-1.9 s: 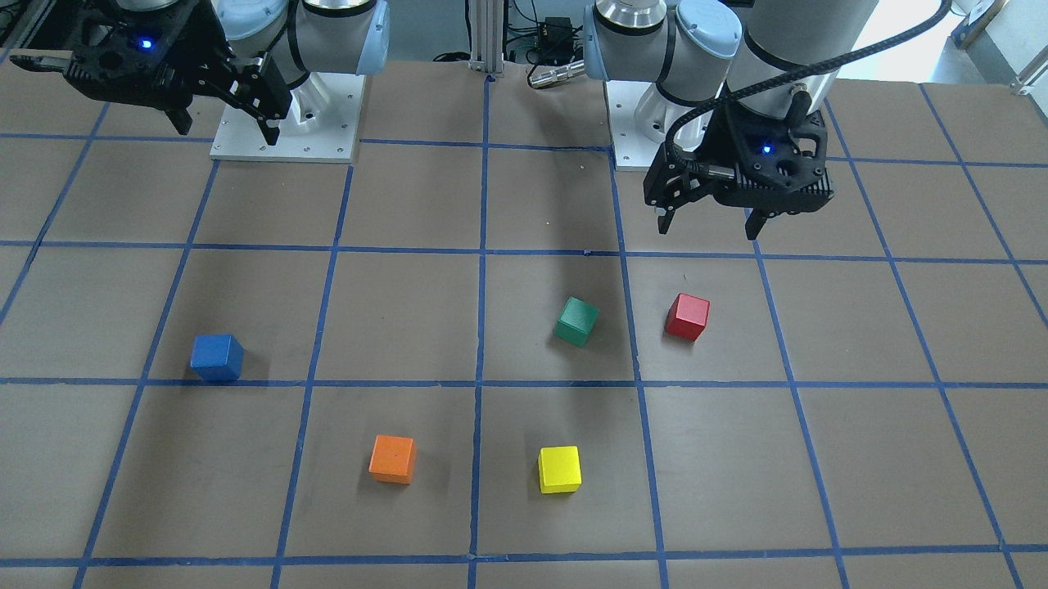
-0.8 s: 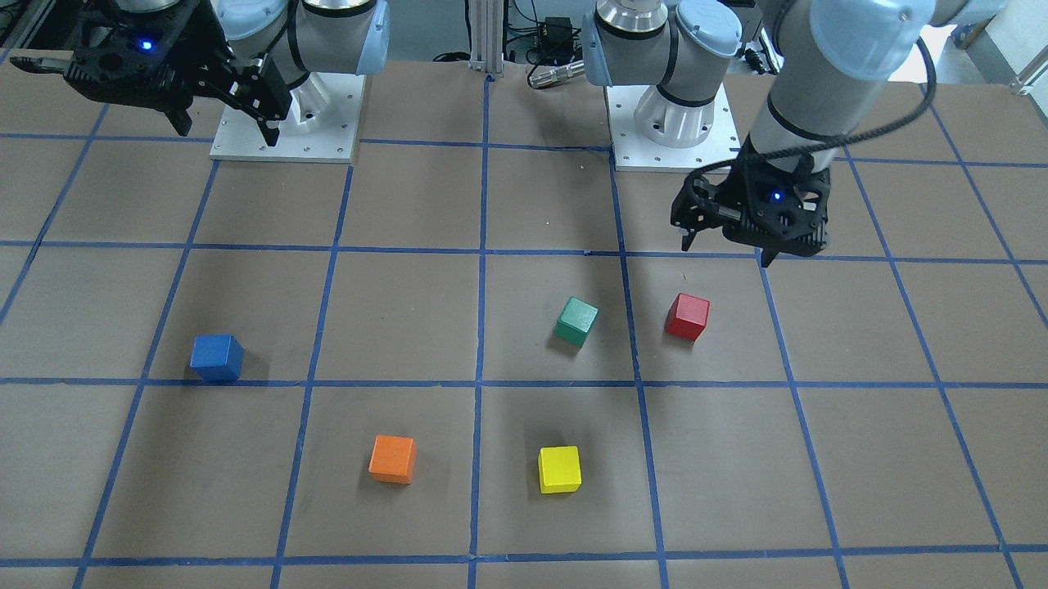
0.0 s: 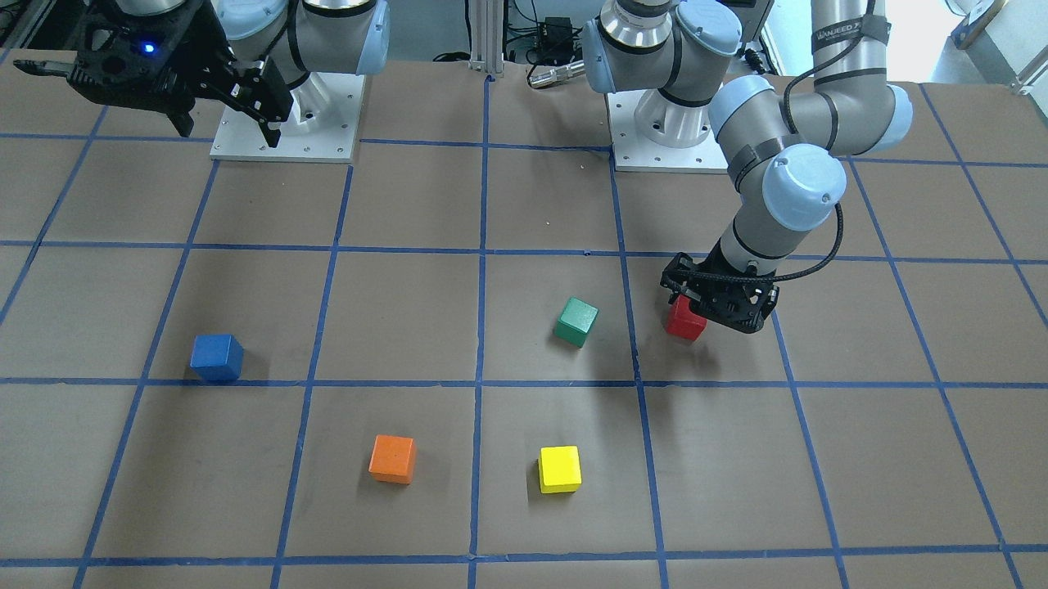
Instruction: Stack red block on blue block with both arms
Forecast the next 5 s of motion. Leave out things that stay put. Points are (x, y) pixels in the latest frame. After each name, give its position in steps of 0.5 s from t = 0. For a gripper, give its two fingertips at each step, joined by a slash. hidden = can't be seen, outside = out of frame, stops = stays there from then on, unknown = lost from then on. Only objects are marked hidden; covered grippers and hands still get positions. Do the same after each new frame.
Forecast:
red block: (688, 316) (682, 322) (677, 329) hidden hidden hidden hidden hidden (480, 381) stops
robot's left gripper: (729, 320)/(675, 300) (711, 326)/(663, 308) (702, 335)/(669, 325) (612, 349)/(574, 343) (521, 366)/(484, 363) (502, 382)/(467, 379) (505, 386)/(454, 381) (544, 360)/(471, 353) (671, 262)/(584, 258) (720, 212)/(637, 208) (753, 197)/(675, 200)
robot's right gripper: (271, 144)/(190, 135) (273, 145)/(193, 136) (273, 145)/(192, 135) (268, 146)/(188, 136) (268, 146)/(188, 135) (267, 147)/(187, 137) (266, 149)/(186, 138) (270, 161)/(191, 150) (279, 208)/(202, 197) (301, 256)/(225, 245) (393, 324)/(321, 314)

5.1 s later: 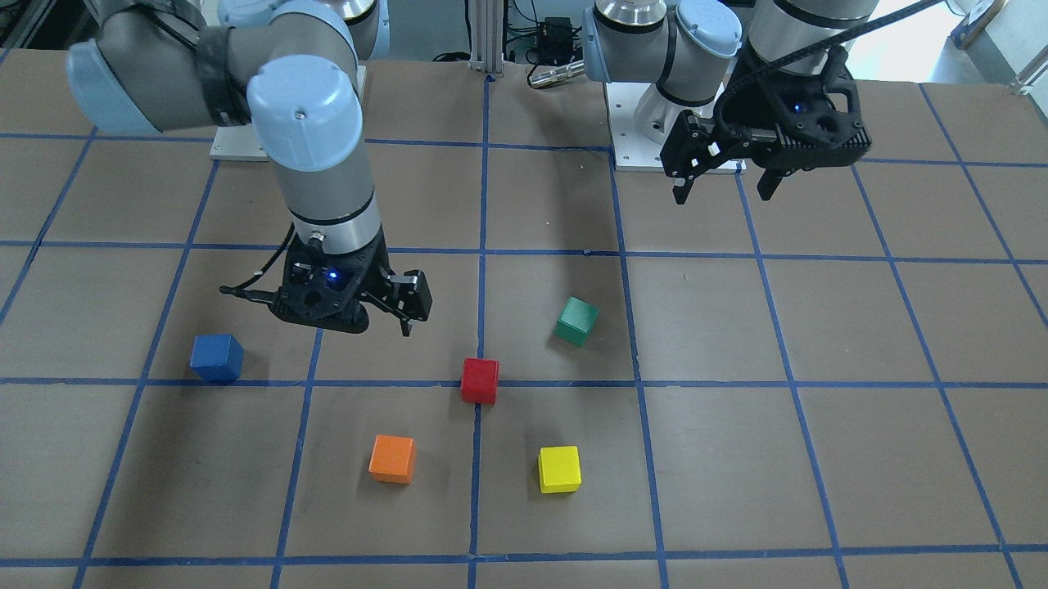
red block: (480, 381) (480, 381) (480, 381) (479, 381) (477, 381) (470, 379) (390, 352) (310, 327) (224, 315) (208, 334) (199, 346)
robot's left gripper: (758, 195)/(680, 200) (765, 193)/(689, 198) (768, 199)/(691, 204) (759, 216)/(678, 219) (740, 218)/(657, 219) (739, 215)/(656, 215) (737, 212)/(654, 213) (731, 212)/(649, 212) (726, 214)/(645, 213) (724, 214)/(643, 213) (715, 216)/(634, 213)
robot's right gripper: (404, 330)/(334, 319) (462, 361)/(396, 353) (491, 366)/(430, 362) (503, 374)/(444, 370) (503, 379)/(446, 375) (491, 378)/(456, 376) (444, 356)/(406, 350) (331, 324)/(289, 321) (247, 315)/(205, 314) (214, 337)/(173, 339) (223, 345)/(183, 348)

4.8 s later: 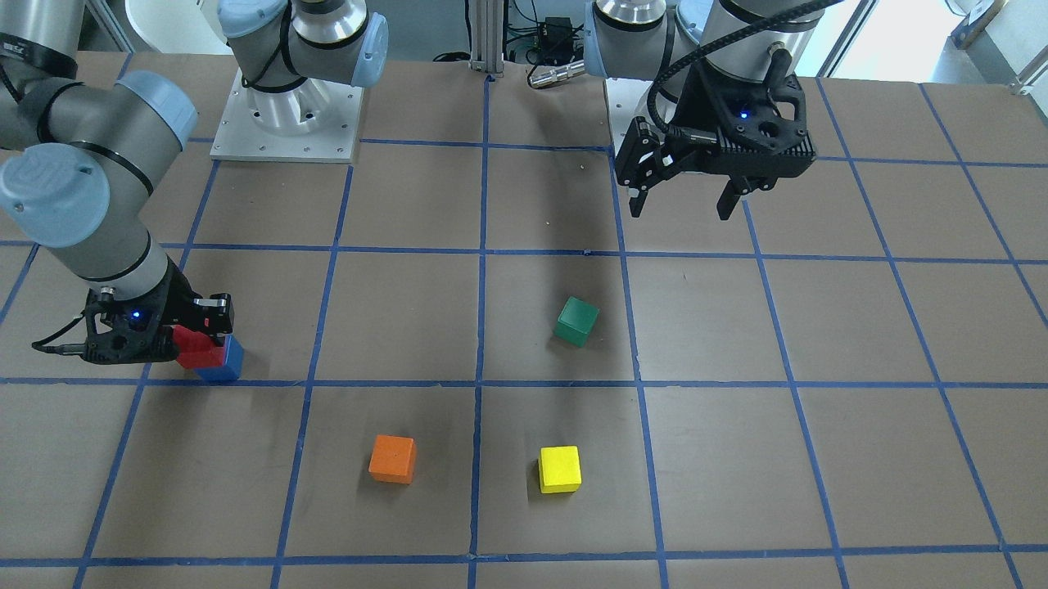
robot's right gripper: (218, 344)/(178, 346) (219, 346)/(179, 349) (220, 347)/(181, 349) (222, 346)/(183, 349) (222, 343)/(183, 346) (223, 343)/(184, 345) (231, 339)/(166, 343) (219, 307)/(149, 308) (206, 222)/(132, 213) (257, 207)/(181, 197) (294, 200)/(219, 189)

